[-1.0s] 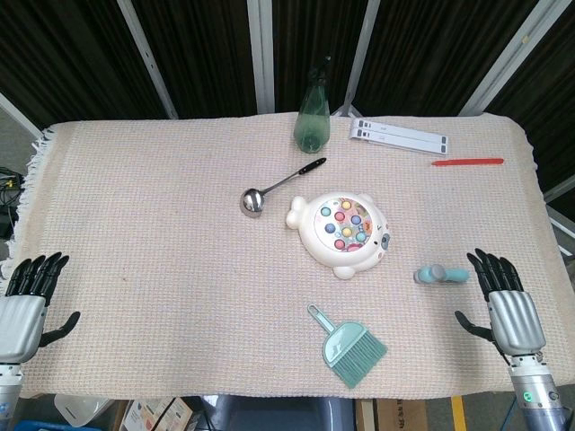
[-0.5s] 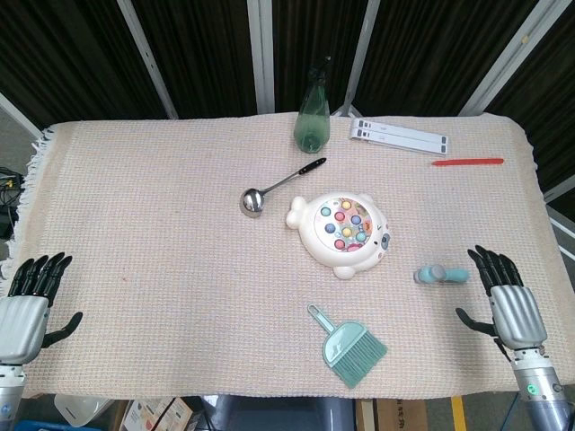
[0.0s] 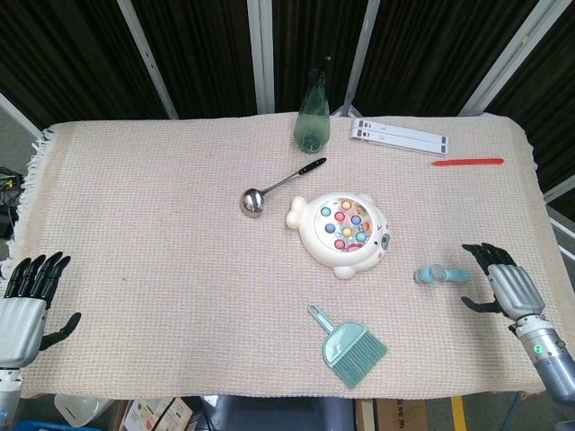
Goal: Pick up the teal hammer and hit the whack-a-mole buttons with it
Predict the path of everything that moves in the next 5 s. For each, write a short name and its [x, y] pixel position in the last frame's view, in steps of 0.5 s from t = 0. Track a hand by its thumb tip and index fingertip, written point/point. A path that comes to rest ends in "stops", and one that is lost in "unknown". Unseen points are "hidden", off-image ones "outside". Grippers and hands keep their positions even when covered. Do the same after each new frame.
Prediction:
teal toy hammer: [441, 275] [441, 275] [441, 275] [441, 275] [441, 274] [439, 272] [433, 265] [381, 240] [360, 231] [369, 231] [370, 224]
left robot hand: [79, 314]/[69, 257] [82, 314]/[73, 257] [83, 313]/[75, 257] [84, 313]/[76, 256] [84, 313]/[76, 257] [85, 313]/[78, 257] [87, 312]/[81, 257] stops
right robot hand: [463, 298]/[463, 246] [448, 292]/[443, 260] [443, 283]/[438, 262] [442, 281]/[437, 263] [439, 280]/[436, 263] [437, 277]/[438, 262] [431, 270]/[434, 258] [384, 246]/[383, 233] [363, 236]/[361, 223] [372, 237]/[370, 224] [371, 230]/[371, 217]

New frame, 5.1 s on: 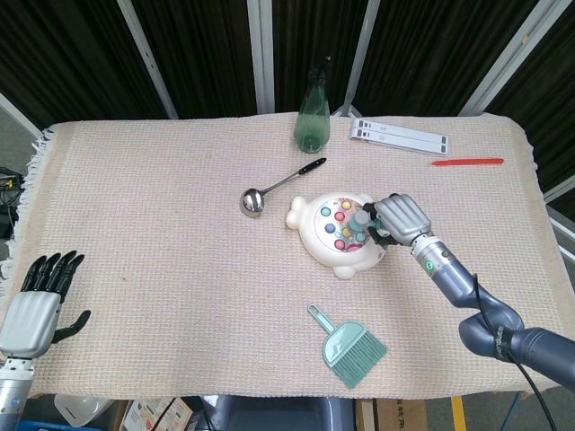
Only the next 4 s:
teal toy hammer: [370, 223] [360, 224] [361, 224] [387, 230] [426, 243] [432, 251] [436, 253] stops
right robot hand: [370, 228]/[370, 215] [363, 230]/[361, 216] [365, 229]/[362, 216] [389, 236]/[388, 222] [424, 250]/[426, 236] [431, 257]/[433, 244] [435, 259]/[436, 246] [437, 263]/[431, 245] [437, 260]/[428, 234]

